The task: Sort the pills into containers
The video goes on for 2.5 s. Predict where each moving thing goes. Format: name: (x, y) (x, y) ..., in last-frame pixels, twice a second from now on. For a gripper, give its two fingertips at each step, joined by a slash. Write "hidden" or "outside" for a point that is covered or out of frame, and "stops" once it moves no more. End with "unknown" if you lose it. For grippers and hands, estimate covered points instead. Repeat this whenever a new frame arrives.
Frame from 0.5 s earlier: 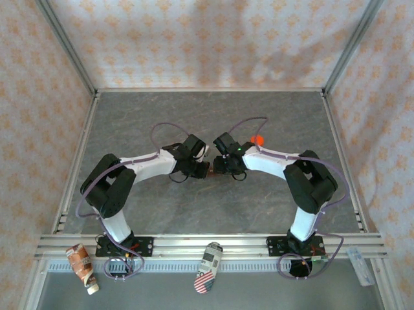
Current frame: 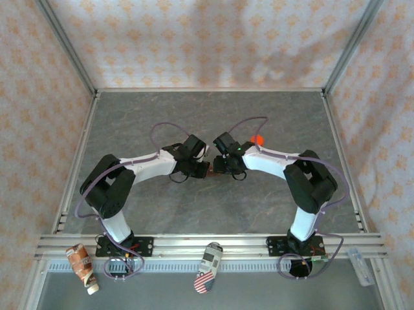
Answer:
robot's left gripper: (205, 173)/(205, 173) (189, 146)/(200, 148) (148, 135)/(174, 138) (107, 136)/(133, 131) (115, 146)/(139, 142) (128, 144)/(150, 143)
robot's right gripper: (218, 169)/(229, 169) (217, 156)/(229, 157) (260, 119)/(284, 128) (303, 129)/(324, 144) (296, 137)/(317, 149) (285, 147)/(307, 155)

